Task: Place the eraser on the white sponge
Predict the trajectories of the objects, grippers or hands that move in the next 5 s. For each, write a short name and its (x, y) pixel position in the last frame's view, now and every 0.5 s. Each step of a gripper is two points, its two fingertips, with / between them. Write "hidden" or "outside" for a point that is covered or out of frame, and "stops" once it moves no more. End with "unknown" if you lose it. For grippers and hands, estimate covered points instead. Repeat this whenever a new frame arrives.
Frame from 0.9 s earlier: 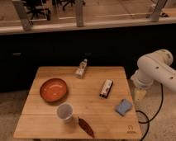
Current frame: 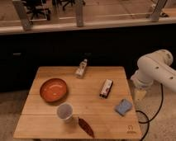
robot's right gripper: (135, 101)/(130, 81) (135, 101)/(130, 81) (135, 101)/(130, 81) (135, 101)/(130, 81) (128, 97)/(123, 78) (125, 94)/(119, 76) (123, 93)/(115, 75) (121, 91)/(113, 74) (119, 90)/(110, 74) (118, 90)/(109, 74) (117, 89)/(107, 75)

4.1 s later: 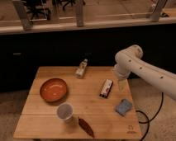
robot's right gripper: (119, 90)/(110, 74) (118, 90)/(108, 74) (116, 90)/(106, 75) (115, 90)/(104, 77) (113, 92)/(102, 79) (112, 94)/(101, 82) (112, 94)/(101, 83) (111, 94)/(100, 83) (110, 94)/(99, 83) stops

